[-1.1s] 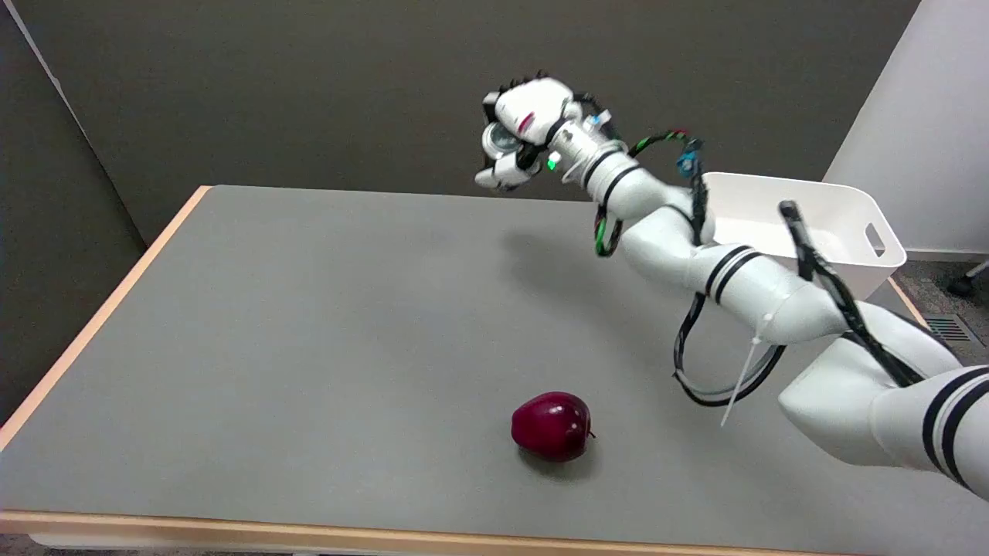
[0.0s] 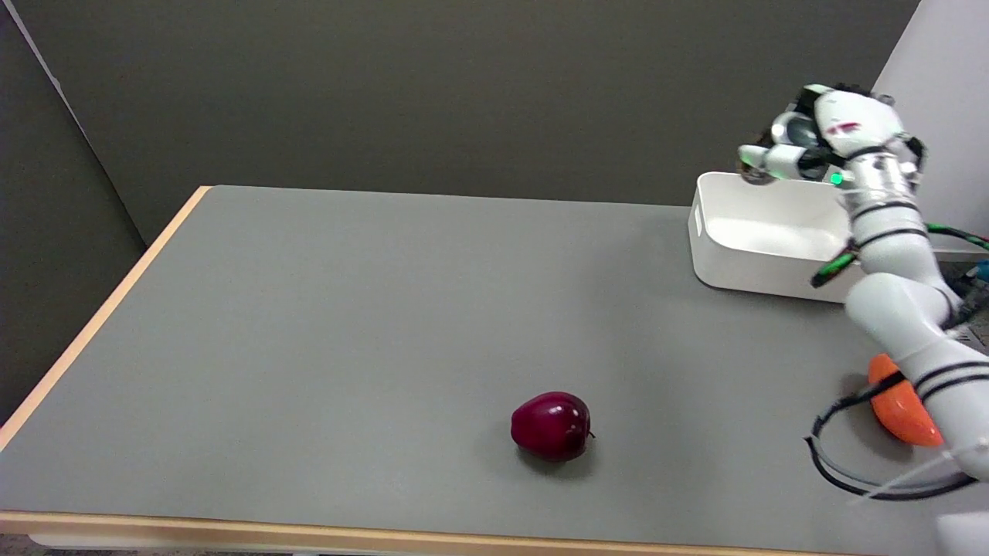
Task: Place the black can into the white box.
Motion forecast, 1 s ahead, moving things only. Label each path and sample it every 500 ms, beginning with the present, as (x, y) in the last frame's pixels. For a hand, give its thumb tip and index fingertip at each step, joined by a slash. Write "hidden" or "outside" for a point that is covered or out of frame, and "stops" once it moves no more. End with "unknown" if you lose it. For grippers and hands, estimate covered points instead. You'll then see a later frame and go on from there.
black can: (777, 150) (797, 181) (742, 232)
white robot hand: (742, 153)/(771, 130) (771, 172)/(803, 144) (746, 168)/(805, 105)

